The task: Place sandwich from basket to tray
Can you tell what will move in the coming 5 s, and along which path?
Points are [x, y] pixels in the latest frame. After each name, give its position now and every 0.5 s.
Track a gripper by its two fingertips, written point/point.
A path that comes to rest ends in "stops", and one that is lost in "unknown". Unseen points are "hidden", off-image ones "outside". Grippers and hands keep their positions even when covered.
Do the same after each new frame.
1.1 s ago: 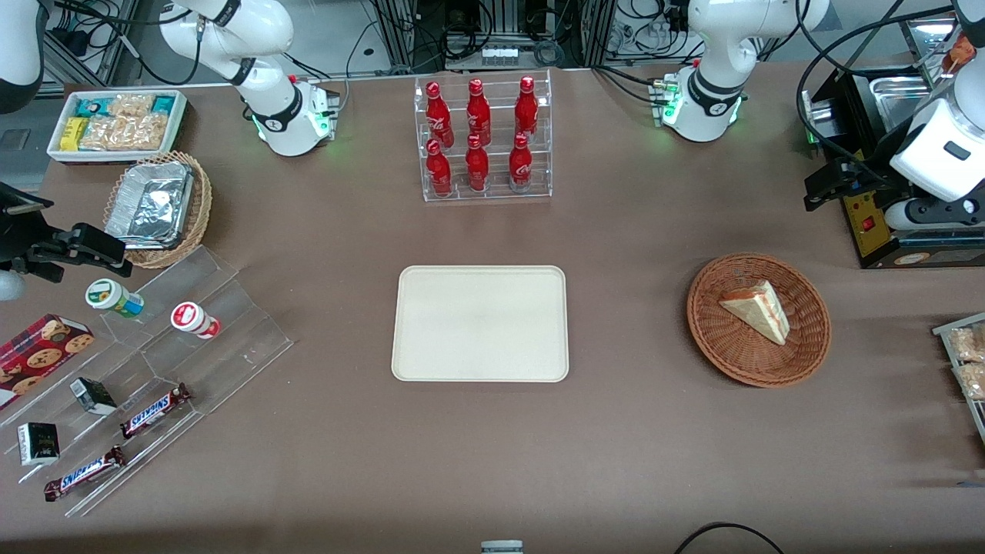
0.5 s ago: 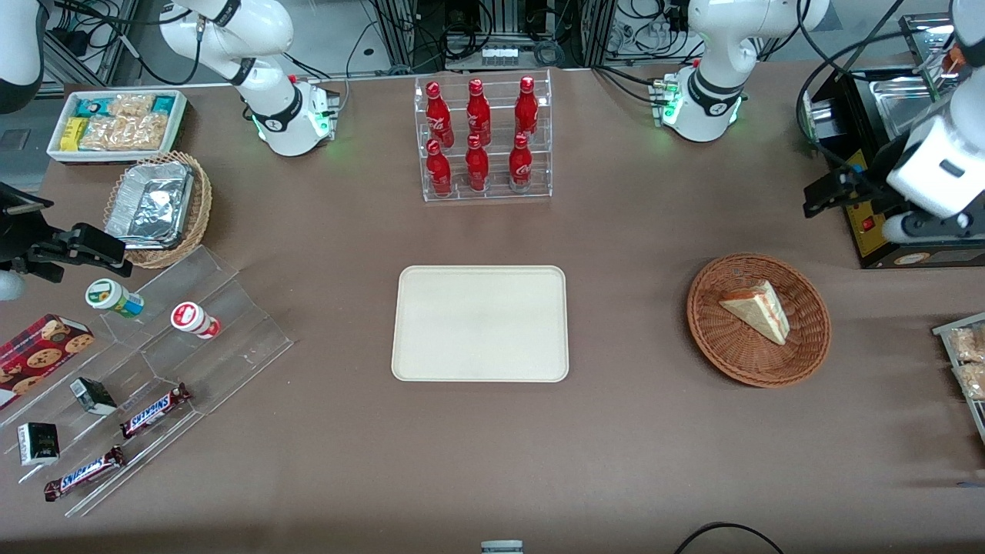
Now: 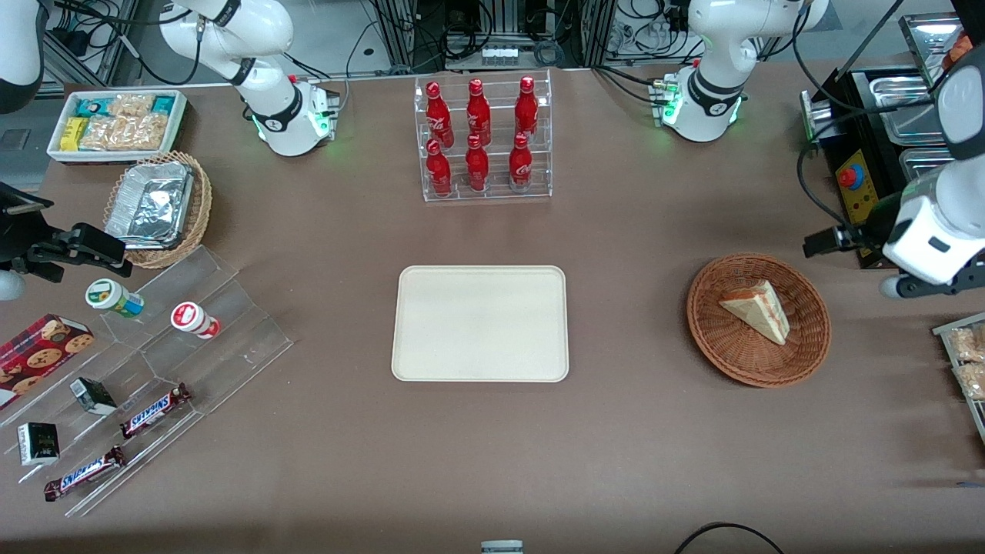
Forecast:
triangular sandwich: [759, 309] [759, 309] [759, 309] [759, 309] [759, 309] [759, 309] [759, 309] [748, 305] [699, 306] [612, 312] [575, 315]
gripper: [809, 252]/[862, 243] [794, 286]/[837, 266] [790, 305]/[820, 276] [767, 317]/[787, 286] [765, 319]/[786, 287] [763, 320]/[784, 289] [755, 319]/[775, 289] [754, 310]/[763, 299] [698, 307]/[709, 300] [605, 308]/[616, 305] [552, 318]/[563, 318]

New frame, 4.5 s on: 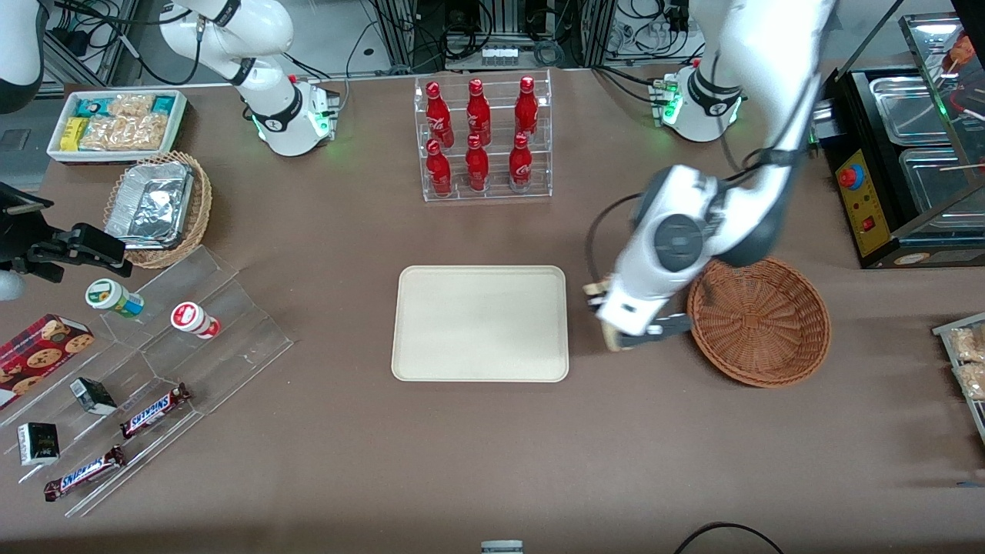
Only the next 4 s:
triangular sandwich: [613, 312] [575, 315] [537, 317] stops
gripper: [606, 308]/[617, 305] [552, 318]/[564, 318] [529, 309]/[541, 310] [527, 311]/[542, 311] [524, 311]/[546, 312] [528, 311]/[572, 310] [612, 306]/[662, 298] [741, 283]/[795, 275] [801, 238]/[859, 230]

